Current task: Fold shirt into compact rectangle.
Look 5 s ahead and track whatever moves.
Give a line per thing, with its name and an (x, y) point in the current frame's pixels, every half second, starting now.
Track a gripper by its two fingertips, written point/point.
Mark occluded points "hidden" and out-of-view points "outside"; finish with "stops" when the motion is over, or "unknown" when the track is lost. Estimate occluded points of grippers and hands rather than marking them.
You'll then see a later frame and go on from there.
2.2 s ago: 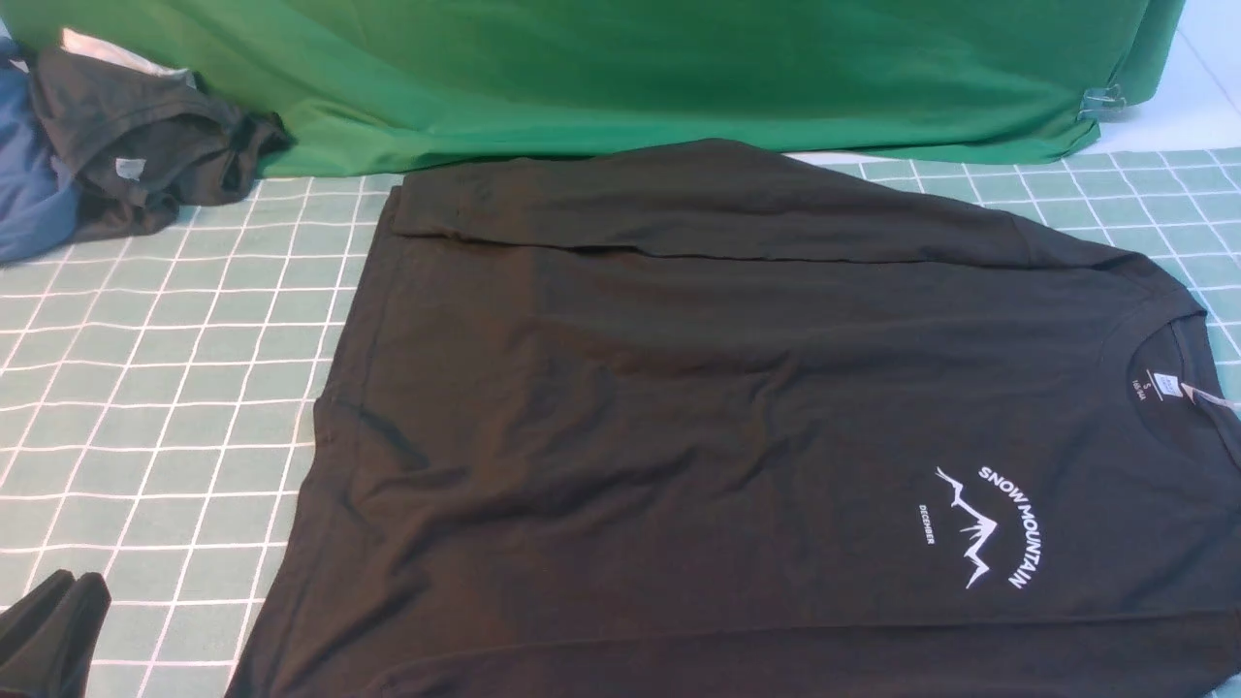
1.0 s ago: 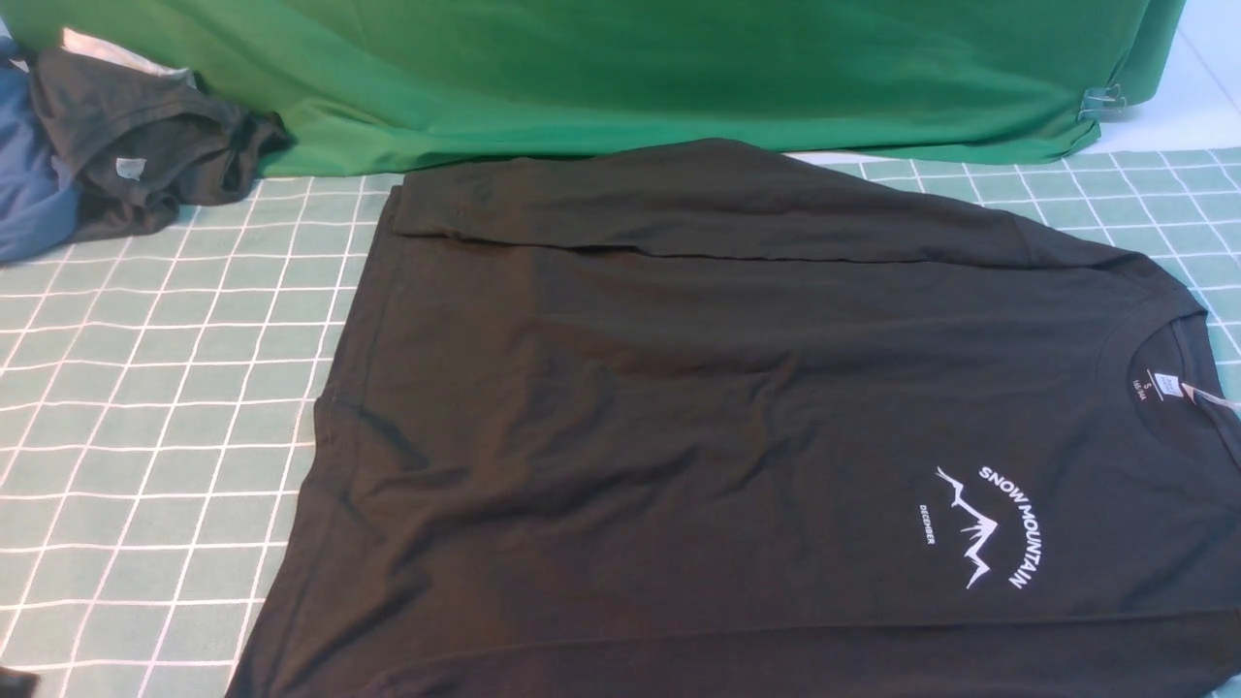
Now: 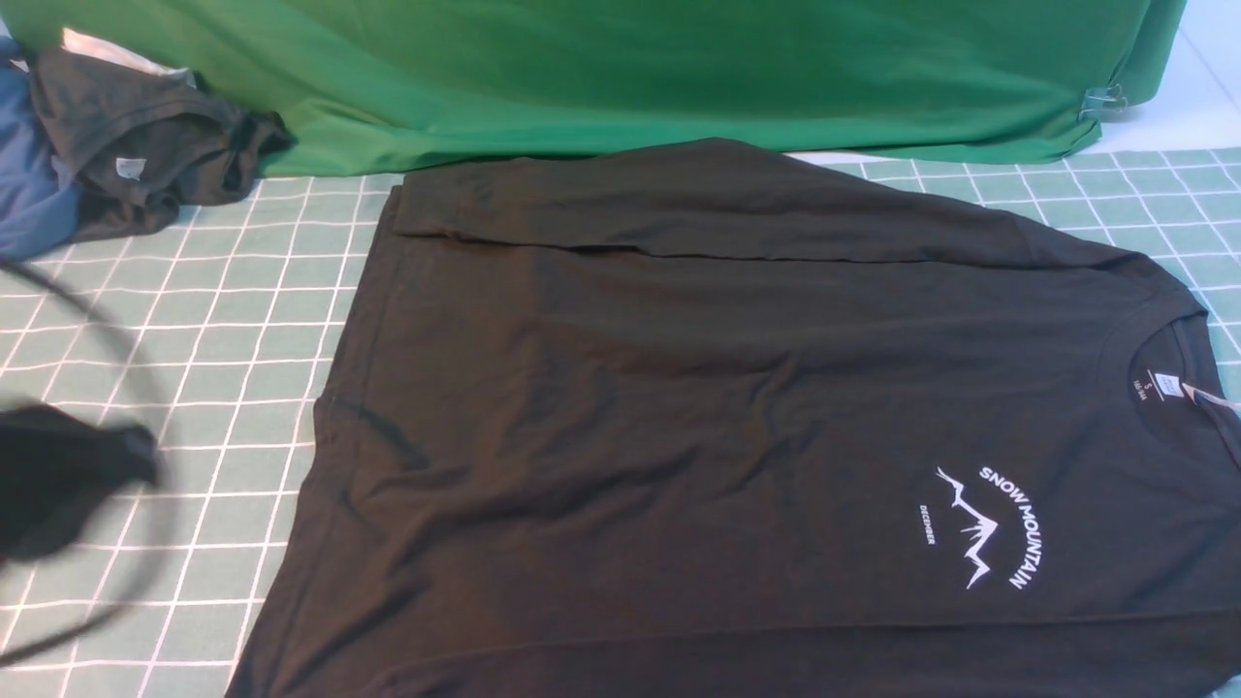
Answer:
black long-sleeve shirt: (737, 461) (737, 461) (737, 461) (736, 461) (735, 461) (729, 456) (702, 436) stops
robot's left gripper: (120, 450)/(128, 448) (299, 696)/(299, 696) outside outside outside (333, 504)/(341, 506) (294, 354)/(301, 355) (306, 341)/(317, 343) (229, 324)/(317, 345) (299, 413)/(305, 414) (254, 324)/(256, 324)
robot's right gripper: outside (1236, 398)/(1239, 398) (1199, 407)/(1204, 406) (1199, 405)/(1205, 404) (1199, 405)/(1204, 404) (1200, 401)/(1205, 400) (1199, 401)/(1205, 400) (1196, 419)/(1203, 417) (1058, 542)/(1067, 537) (849, 643)/(886, 621) (816, 597)/(859, 574)

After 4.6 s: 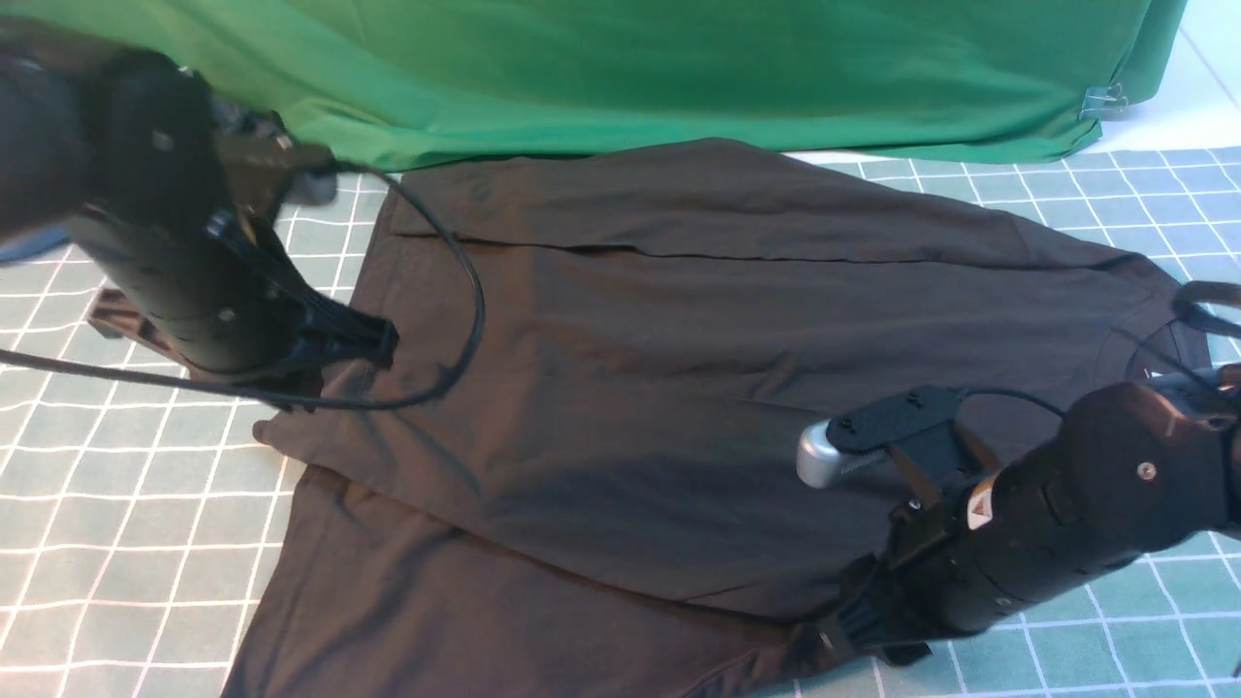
robot's left gripper: (300, 397)/(302, 397) (251, 319)/(252, 319) (251, 325)/(253, 325) (253, 329)/(255, 329) (254, 329)/(256, 329) (317, 345)/(319, 345) (404, 259)/(406, 258) (389, 258)/(390, 258) (397, 190)/(410, 185) (397, 222)/(445, 208) (417, 227)/(427, 225)
robot's right gripper: (840, 637)/(878, 616) (817, 595)/(858, 572) (871, 625)/(875, 622) outside outside/(1029, 684) (1173, 525)/(1176, 524) (1055, 505)/(1056, 504) (1108, 547)/(1110, 547) (1178, 466)/(1181, 465) (1233, 426)/(1237, 426) (1231, 427)/(1236, 426)

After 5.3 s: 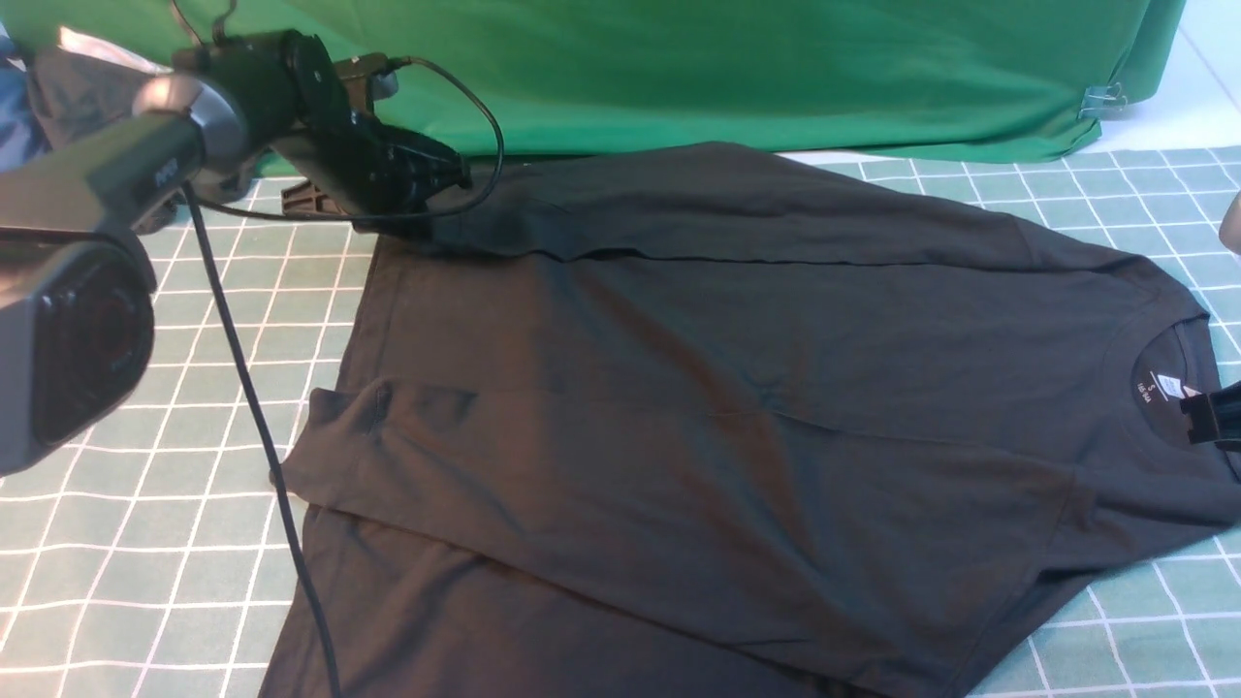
robot's left gripper: (420, 227)/(422, 227) (396, 176)/(399, 176) (371, 163)/(374, 163) (334, 211)/(337, 211) (317, 392)/(320, 392) (327, 471)/(330, 470) (281, 509)/(345, 499) (298, 425)/(301, 425) (310, 408)/(311, 408) stops
robot's right gripper: (1230, 427)/(1237, 426) (1228, 428)/(1239, 425) (1228, 418)/outside (1224, 411)/outside (1222, 410)/outside (1220, 408)/outside (1230, 353)/outside (1077, 199)/(1120, 189) (806, 164)/(848, 142) (733, 251)/(775, 223) (770, 244)/(776, 240)

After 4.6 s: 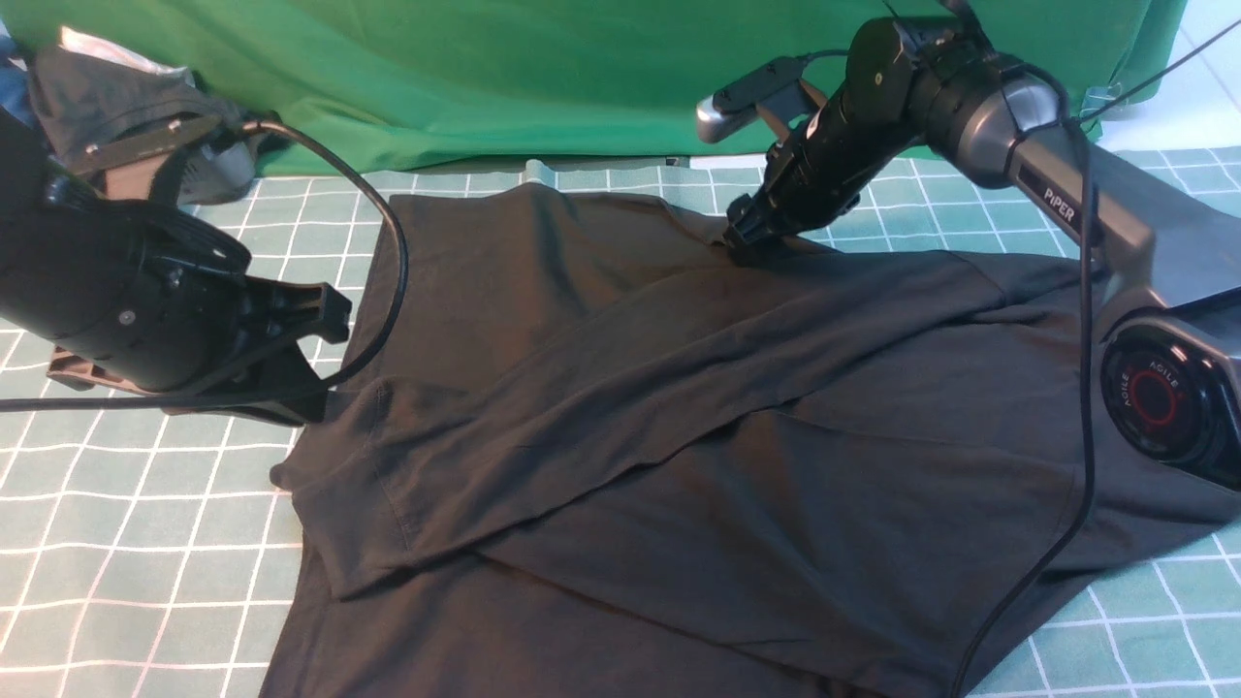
robot's left gripper: (310, 405)/(311, 405) (308, 401)/(309, 401) (306, 406)/(307, 406) (271, 442)/(272, 442) outside (309, 657)/(311, 657) (305, 644)/(307, 644) (304, 642)/(306, 642) (303, 641)/(306, 641) (302, 642)/(305, 643) (305, 656)/(307, 656)
robot's right gripper: (738, 258)/(780, 229) (770, 239)/(774, 236) (806, 199)/(815, 196) (879, 138)/(906, 124) (1049, 38)/(1051, 37) (1022, 517)/(1050, 499) (881, 667)/(925, 608) (893, 642)/(896, 638) (949, 658)/(953, 654) outside/(1006, 648) (1095, 483)/(1147, 466)

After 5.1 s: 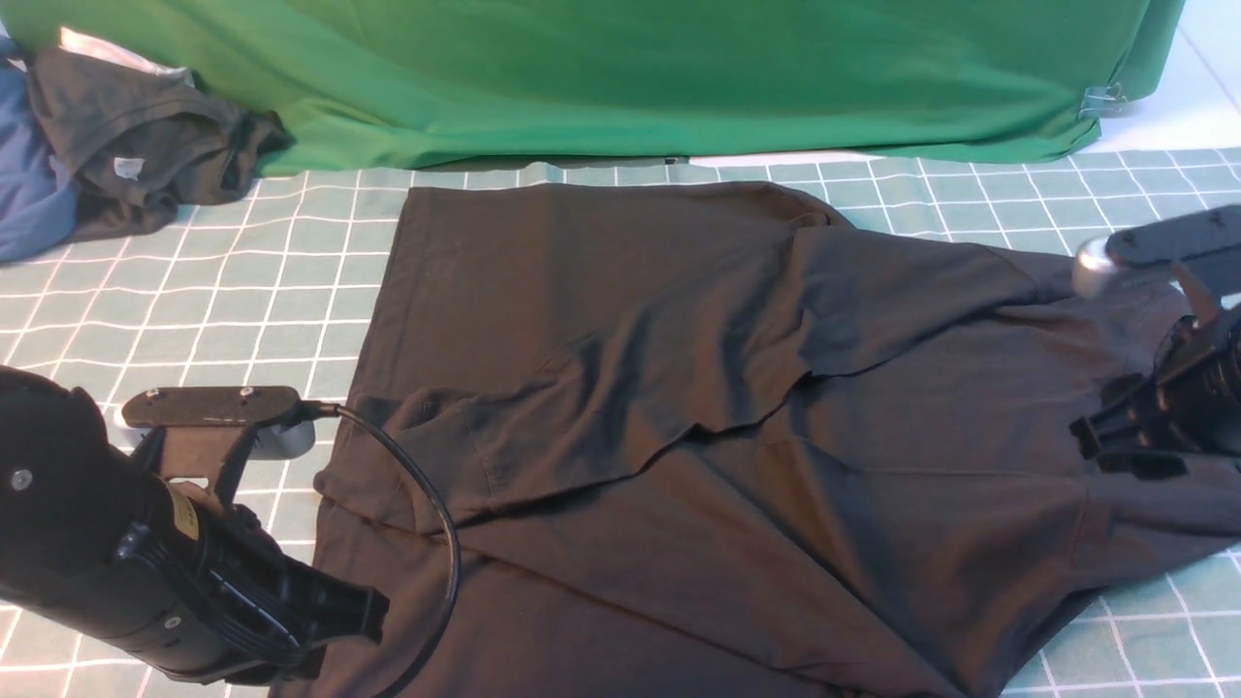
black long-sleeve shirt: (727, 456) (727, 456) (727, 456) (735, 459) (737, 459) (736, 461) (733, 465) (728, 474) (723, 483) stops
robot's left gripper: (305, 656)/(307, 656) (311, 658)/(313, 658) (313, 659)/(315, 659) (312, 660)/(314, 660) (306, 656)/(308, 657) (258, 695)/(306, 693) outside outside outside stops
robot's right gripper: (1104, 455)/(1164, 438) (1048, 505)/(1113, 480) (1081, 514)/(1085, 513) (1154, 513)/(1160, 512) (1175, 526)/(1234, 513) outside outside outside (1196, 590)/outside outside outside

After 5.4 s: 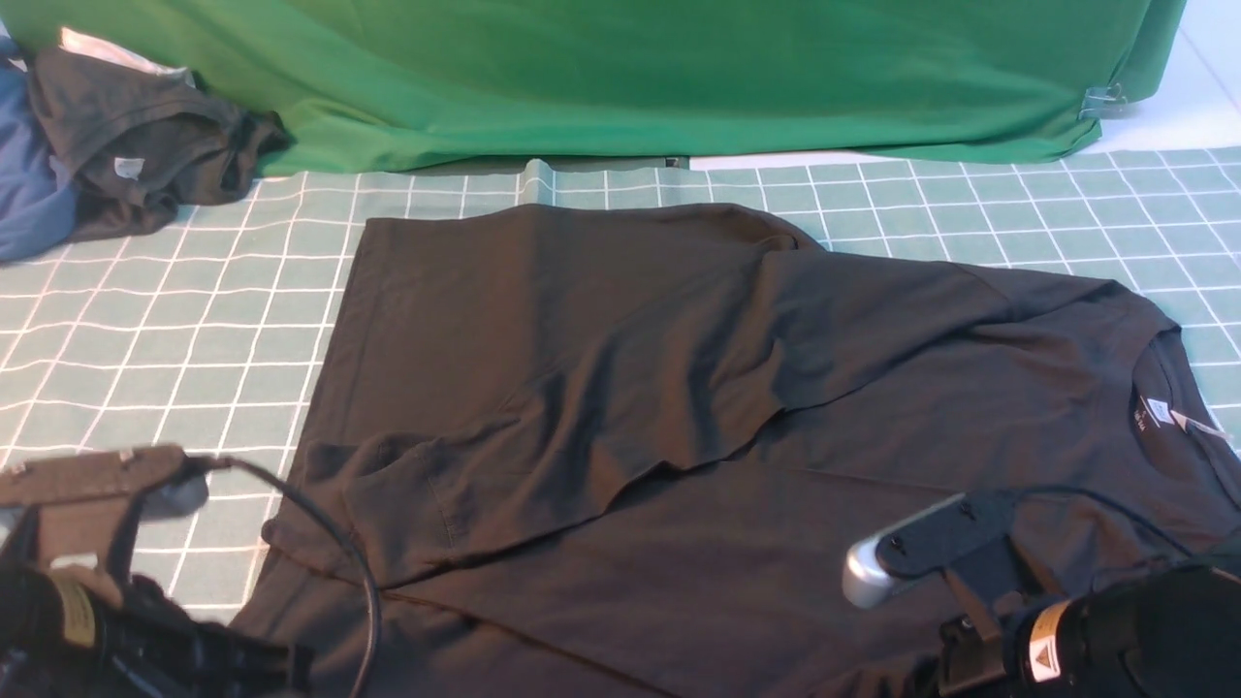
black long-sleeve shirt: (721, 487) (748, 423) (729, 352) (726, 312) (725, 321) (729, 324) stops
robot's left gripper: outside (245, 482)/(248, 482) (297, 190)/(300, 190) (348, 164)/(350, 164) (343, 153)/(372, 146) (332, 118)/(336, 117) (414, 330)/(416, 330) (438, 429)/(439, 429) (438, 429)/(439, 428) (437, 429)/(439, 429) (424, 396)/(426, 396)
robot's right gripper: outside (914, 557)/(919, 554) (921, 264)/(926, 263) (846, 198)/(850, 197) (821, 185)/(863, 169) (1033, 35)/(1037, 34) (1213, 235)/outside (1120, 288)/(1169, 285) (1125, 319)/(1136, 318) (1164, 241)/(1169, 240) (1173, 227)/(1219, 222)

